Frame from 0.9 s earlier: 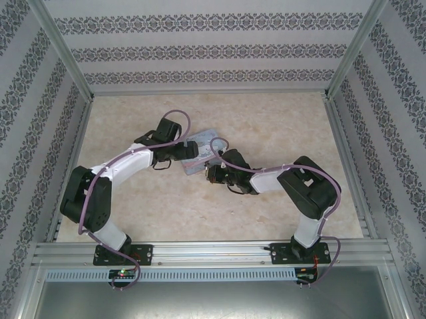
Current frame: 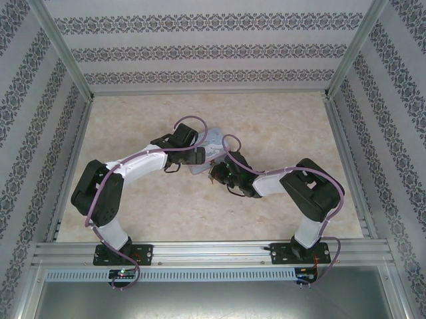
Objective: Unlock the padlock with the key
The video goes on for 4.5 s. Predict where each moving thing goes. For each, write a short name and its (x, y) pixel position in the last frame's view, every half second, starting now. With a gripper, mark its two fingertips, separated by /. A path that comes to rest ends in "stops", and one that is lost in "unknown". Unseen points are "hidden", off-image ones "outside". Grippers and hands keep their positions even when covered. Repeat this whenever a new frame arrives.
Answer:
light blue cartoon tin box: (206, 150) (208, 148) (209, 146) stops
small blue padlock: (214, 165) (218, 161) (222, 157) (226, 153) (235, 155) (243, 158) (251, 160) stops
small metal key: (211, 176) (215, 171) (219, 167) (224, 162) (230, 162) (237, 163) (243, 163) (246, 165) stops
robot's left gripper: (177, 157)/(199, 157) (182, 154)/(203, 155) (186, 153)/(206, 153) (188, 152)/(208, 153) (190, 152)/(210, 153) (191, 152)/(211, 152) (189, 153)/(211, 154) (159, 133)/(184, 132) (113, 154)/(138, 150) (121, 157)/(144, 155)
robot's right gripper: (213, 171)/(213, 172) (219, 164)/(219, 164) (225, 156)/(225, 156) (229, 156)/(229, 156) (231, 152)/(232, 153) (237, 145)/(238, 145) (248, 158)/(254, 163) (272, 135)/(291, 146) (285, 146)/(308, 151) (277, 145)/(300, 146)

